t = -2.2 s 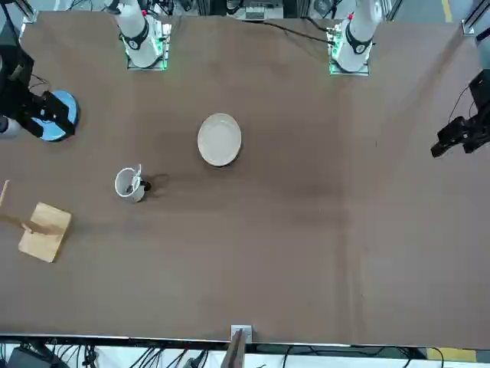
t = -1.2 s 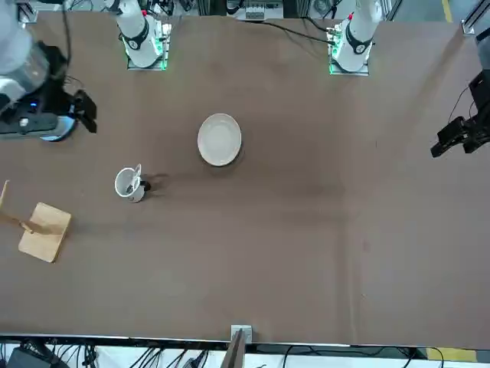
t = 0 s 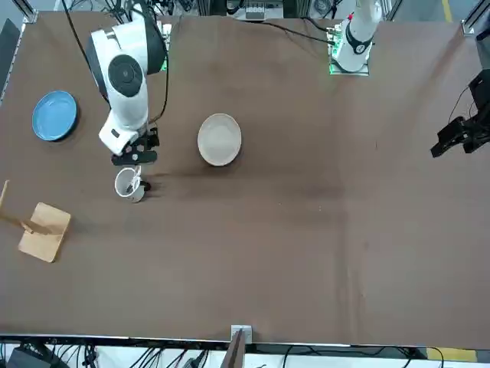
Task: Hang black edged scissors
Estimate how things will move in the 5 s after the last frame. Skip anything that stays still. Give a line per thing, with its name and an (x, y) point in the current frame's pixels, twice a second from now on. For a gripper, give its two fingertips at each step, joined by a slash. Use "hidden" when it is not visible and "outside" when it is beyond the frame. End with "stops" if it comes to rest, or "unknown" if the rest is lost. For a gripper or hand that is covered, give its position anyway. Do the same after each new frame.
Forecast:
scissors with black blades and white handles: (134, 179) (134, 179) (134, 179) (134, 180) (133, 182) (132, 185) (130, 188) (122, 176) (104, 169) (64, 177) (39, 194)
white mug with black handle: (131, 185) (131, 185) (131, 185) (131, 185) (130, 186) (129, 190) (128, 193) stops
left gripper: (150, 156)/(126, 159) (151, 165)/(128, 163) (150, 172)/(129, 168) (147, 176)/(131, 172) (142, 178)/(132, 175) (139, 180)/(132, 178) (136, 183)/(132, 182) (125, 172)/(121, 171) (107, 163)/(102, 163) (70, 164)/(65, 166) (43, 181)/(38, 184)

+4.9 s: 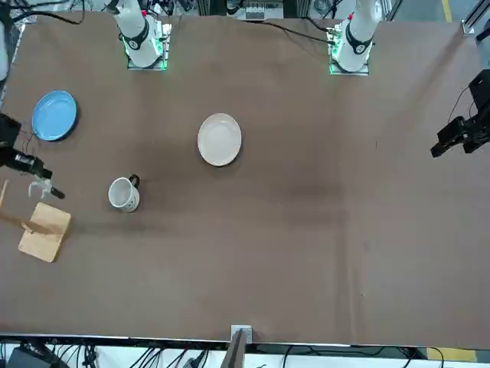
scissors with black blades and white handles: (44, 189) (22, 209) (9, 220) (7, 222) (6, 220) (8, 217) (10, 215) (9, 212) (3, 219) stops
left gripper: (51, 176)/(45, 178) (22, 199)/(17, 201) (8, 210)/(3, 212) outside outside outside outside outside outside outside (30, 156)/(9, 158)

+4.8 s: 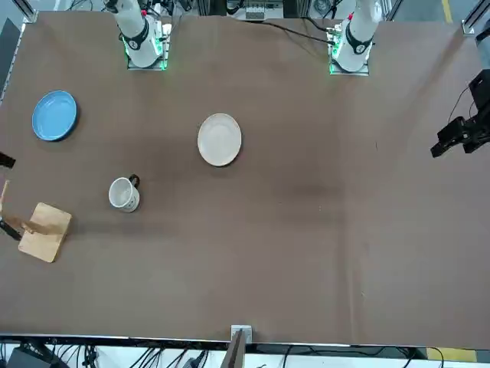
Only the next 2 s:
left gripper: (14, 164)/(0, 167) (45, 148)/(18, 149) (73, 125)/(40, 125) (84, 106)/(52, 107) (77, 102)/(46, 103)

